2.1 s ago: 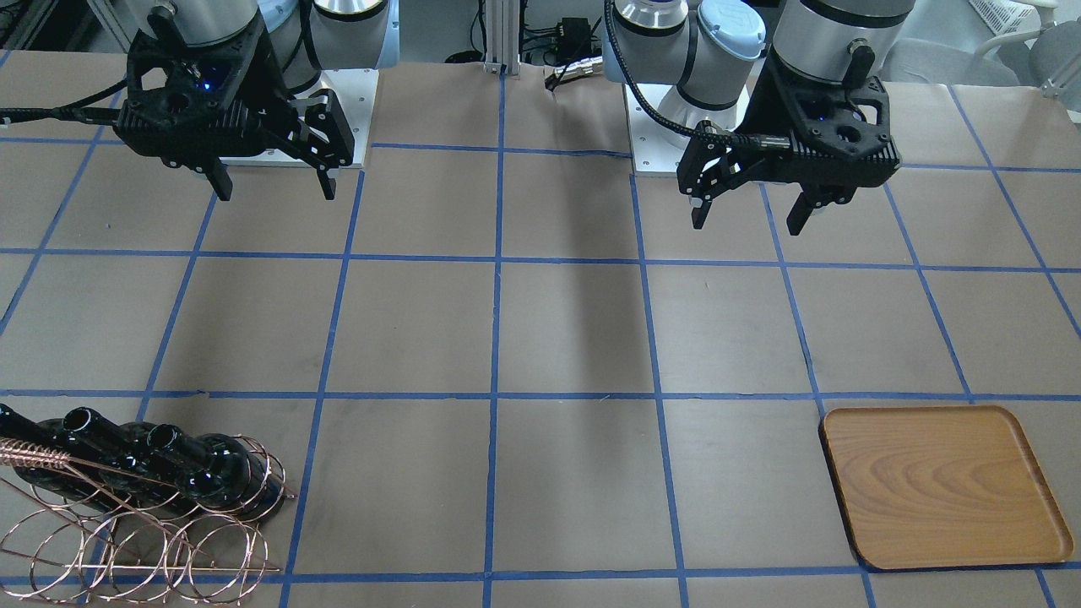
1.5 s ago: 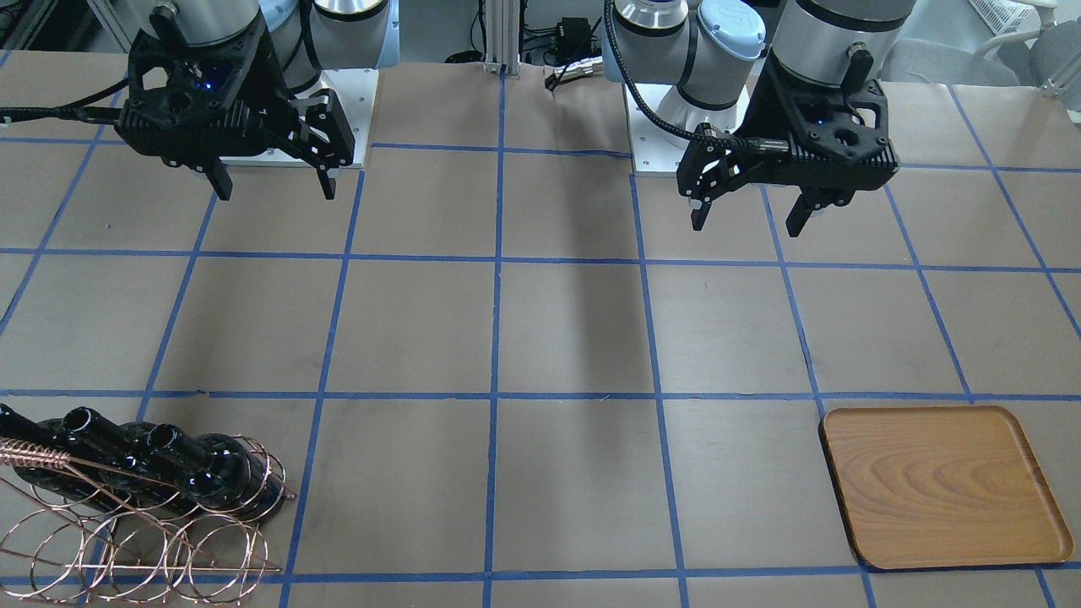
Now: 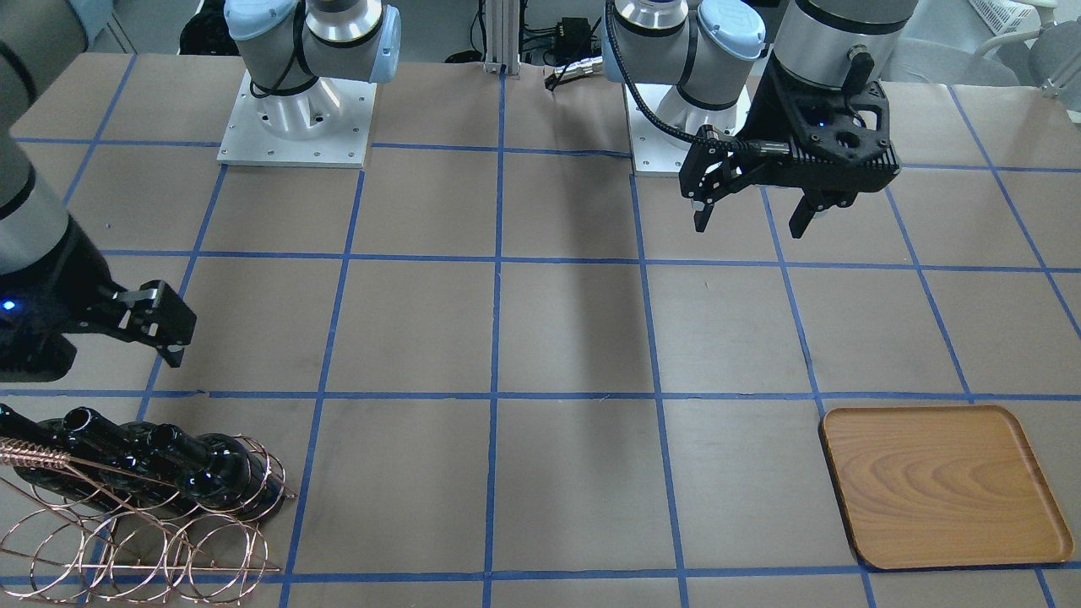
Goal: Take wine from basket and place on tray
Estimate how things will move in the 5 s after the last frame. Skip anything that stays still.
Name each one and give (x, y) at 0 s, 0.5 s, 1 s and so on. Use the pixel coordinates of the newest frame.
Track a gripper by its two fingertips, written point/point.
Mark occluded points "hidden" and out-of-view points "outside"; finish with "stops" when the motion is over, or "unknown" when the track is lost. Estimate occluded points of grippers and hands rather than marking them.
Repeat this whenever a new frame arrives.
dark wine bottle: (149, 458) (149, 458) (149, 458) (148, 447) (143, 396) (138, 345) (148, 297) (259, 272) (370, 247) (426, 257) (475, 271)
robot's left gripper: (788, 233)/(701, 228) (787, 234)/(700, 228) (788, 233)/(701, 228) (786, 235)/(699, 229) (786, 235)/(700, 230) (787, 235)/(701, 230) (809, 237)/(723, 235) (862, 244)/(780, 249) (887, 248)/(807, 256) (938, 254)/(859, 261) (981, 259)/(899, 262)
robot's right gripper: (156, 369)/(53, 370) (129, 412)/(28, 417) (142, 428)/(48, 433) (120, 431)/(75, 433) (103, 419)/(68, 421) (58, 335)/(18, 336) (110, 227)/(73, 225) (262, 187)/(232, 183) (374, 193)/(347, 190) (448, 218)/(423, 217) (514, 229)/(489, 227)

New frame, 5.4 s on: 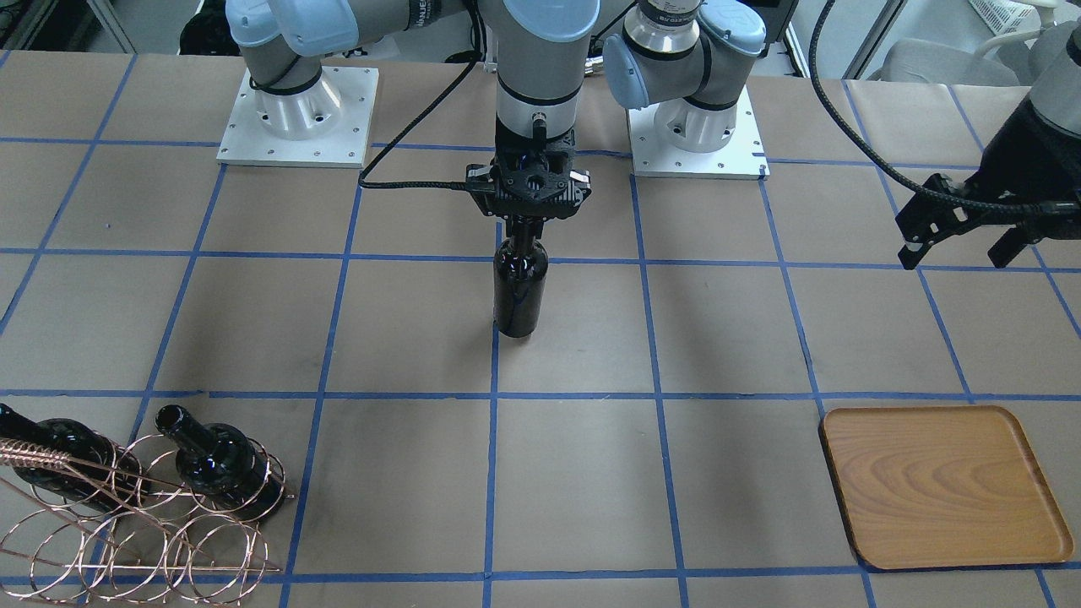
robot's left gripper: (993, 262)/(909, 264) (1014, 262)/(930, 264) (1008, 264)/(925, 265) (985, 262)/(903, 263) (891, 269)/(807, 261) (766, 261)/(684, 241) (647, 230)/(569, 210) (587, 217)/(515, 196) (564, 229)/(497, 207) (543, 238)/(482, 216) (528, 236)/(493, 223)
robot's right gripper: (533, 235)/(508, 234) (530, 232)/(506, 231) (536, 233)/(502, 231) (553, 227)/(482, 224) (460, 238)/(378, 235) (283, 234)/(187, 234) (253, 201)/(150, 197) (300, 183)/(201, 178) (308, 181)/(209, 177) (305, 182)/(205, 178) (303, 187)/(202, 182)

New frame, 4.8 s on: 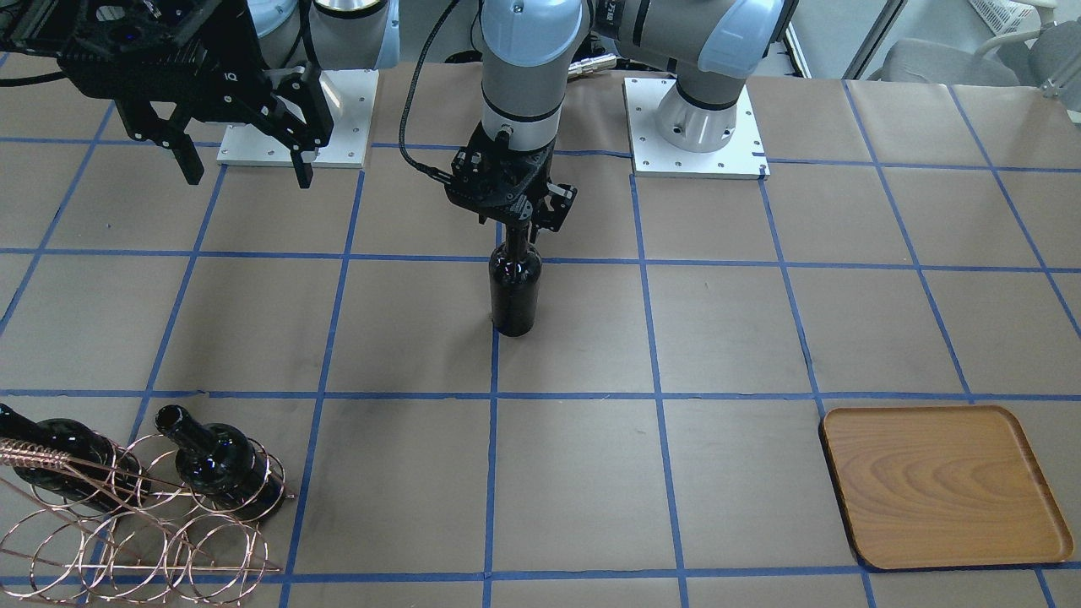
dark wine bottle: (515, 282) (510, 282) (512, 282) (514, 282) (514, 282) (515, 282) (594, 310) (711, 348) (888, 401) (941, 434) (993, 468)
robot's left gripper: (535, 237)/(484, 219) (528, 237)/(503, 228) (522, 230)/(520, 229) (551, 230)/(498, 213) (547, 248)/(488, 228) (531, 245)/(508, 237) (568, 251)/(543, 244) (748, 300)/(718, 293) (982, 364)/(950, 357) (1074, 423)/(1042, 417) (1077, 437)/(1047, 431)

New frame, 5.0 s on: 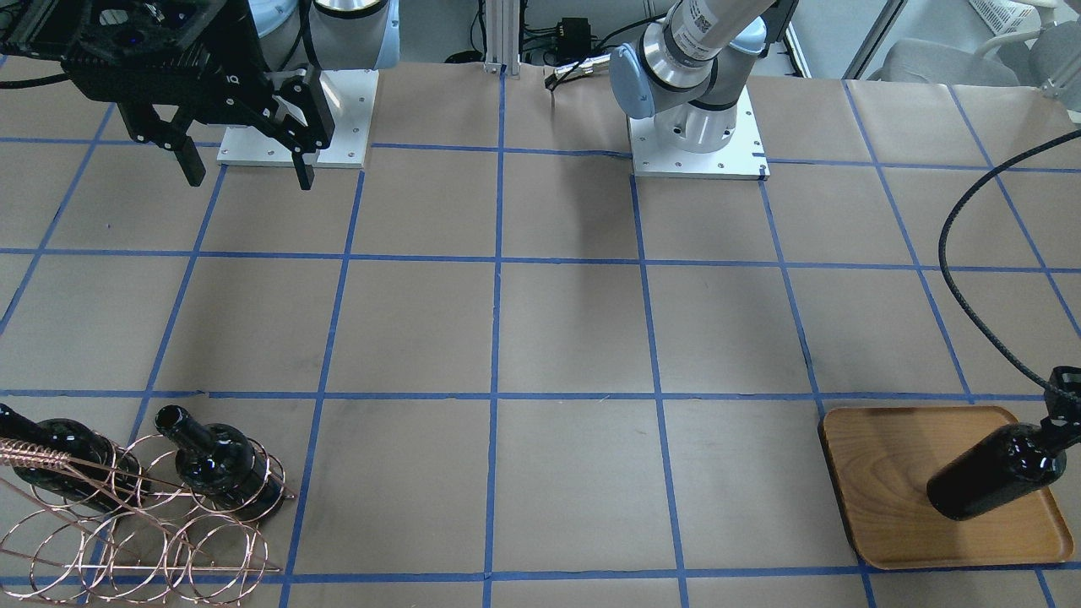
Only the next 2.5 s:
robot's left gripper: (1077, 437)/(1047, 431) (1068, 438)/(1039, 433) (1075, 438)/(1030, 431) outside/(1016, 386) (1041, 332)/(952, 323) (927, 279)/(836, 275)

